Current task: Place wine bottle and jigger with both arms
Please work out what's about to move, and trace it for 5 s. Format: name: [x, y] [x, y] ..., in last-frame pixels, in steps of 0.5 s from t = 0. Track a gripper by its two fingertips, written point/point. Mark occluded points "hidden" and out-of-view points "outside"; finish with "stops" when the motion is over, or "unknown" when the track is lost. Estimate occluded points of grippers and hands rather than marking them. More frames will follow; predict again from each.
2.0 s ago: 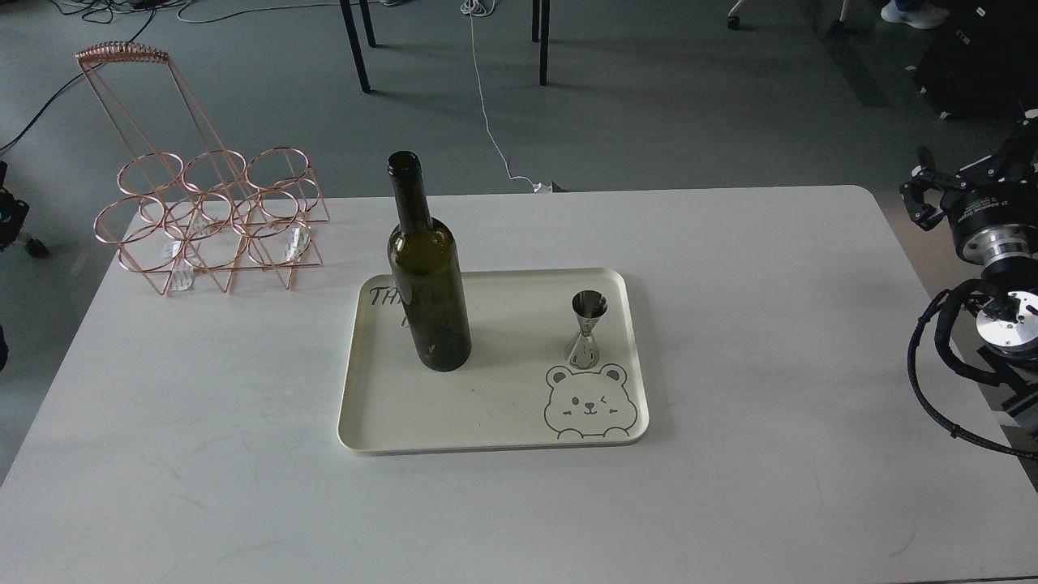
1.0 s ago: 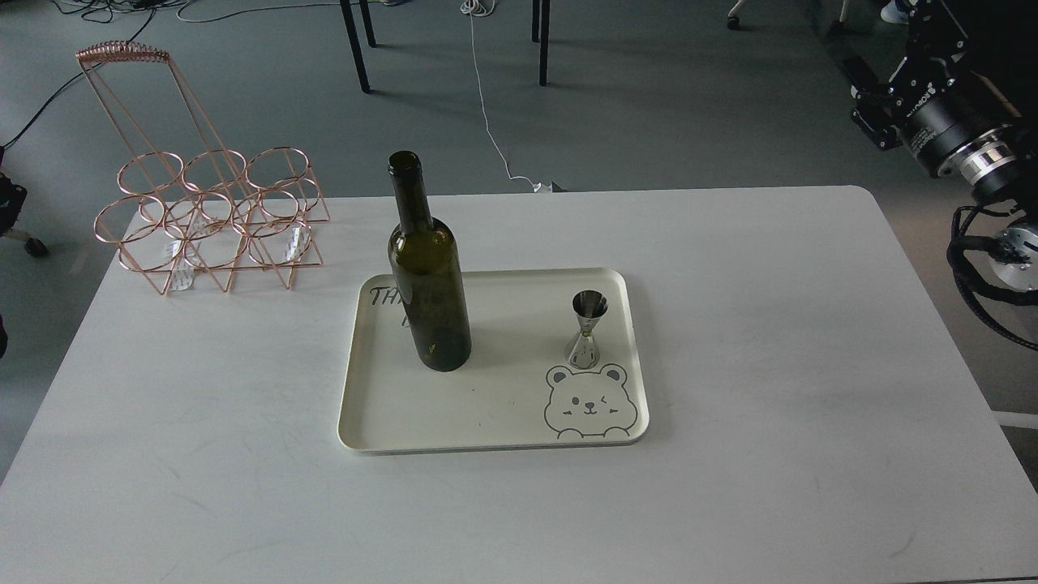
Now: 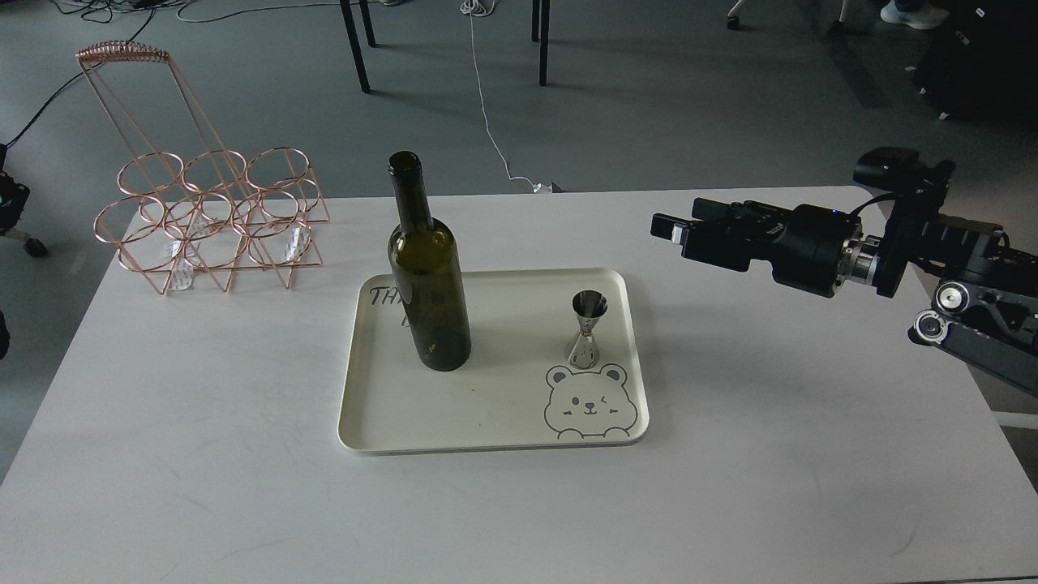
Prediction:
steel jigger: [586, 328] [586, 328] [586, 328] [586, 328] [591, 315] [598, 288] [676, 217] [766, 242] [798, 275] [787, 289] [784, 294]
robot's left gripper: outside outside/[11, 153] outside/[14, 154] outside/[12, 154] outside/[9, 155] outside/[7, 155] outside/[5, 153] outside/[12, 154] outside/[17, 154] outside/[18, 156] outside/[10, 153]
robot's right gripper: [655, 231]/[693, 216] [657, 339]/[693, 303] [586, 343]/[619, 306] [570, 333]/[589, 313] [574, 326]/[584, 316] [575, 318]/[576, 317] [658, 215]/[659, 214] [761, 236]/[762, 235] [792, 267]/[796, 266] [769, 287]/[797, 278] [764, 284]/[814, 268]

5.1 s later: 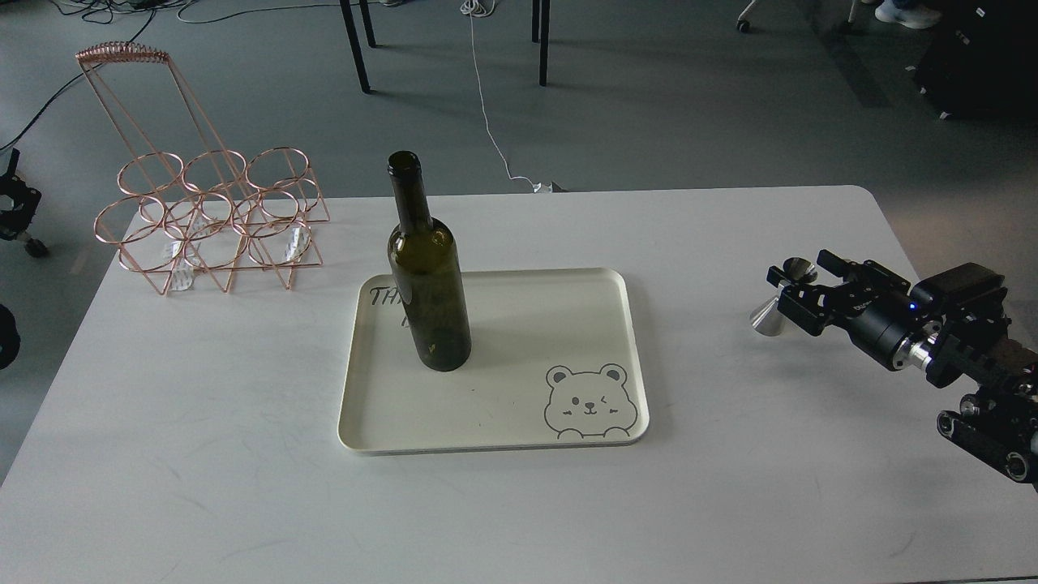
dark green wine bottle: [428, 274] [428, 274] [428, 274] [428, 274] [428, 274] [428, 274] [428, 274] [428, 274] [428, 272] [415, 249] [309, 180]
robot's left gripper: outside/[10, 153] outside/[9, 153] outside outside/[71, 79] [258, 135]/[241, 177] [387, 249]/[340, 213] [413, 221]/[362, 183] [433, 212]/[389, 178] [434, 203]/[415, 189] [417, 155]/[405, 146] outside
robot's right gripper: [770, 277]/[821, 261] [806, 148]/[860, 138] outside outside/[893, 8] outside/[969, 110] outside/[983, 110] outside/[999, 121] outside/[999, 126] outside/[1007, 129] outside/[1012, 124] outside/[1015, 121]

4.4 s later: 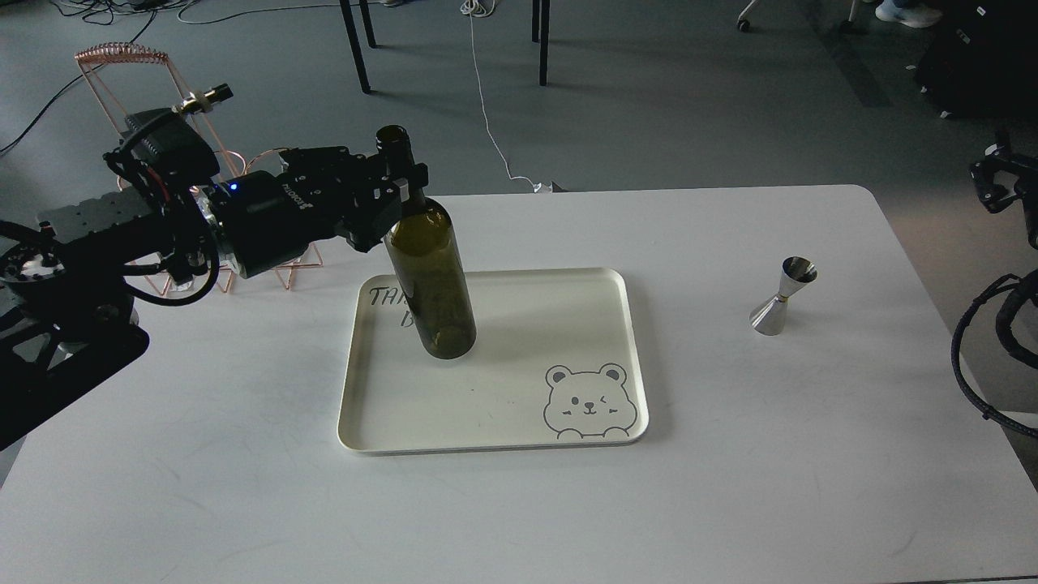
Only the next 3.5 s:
dark green wine bottle: [427, 256] [321, 188] [216, 120] [215, 128] [234, 150] [249, 184] stops
robot's left gripper: [423, 168]/[411, 160] outside outside [186, 5]/outside [211, 47]/[194, 42] [229, 74]/[180, 62] outside outside
robot's right gripper: outside/[1010, 124] outside/[1015, 122] outside/[1016, 115] outside/[1022, 113] outside/[1031, 107] outside/[1033, 106] outside/[1036, 107] outside

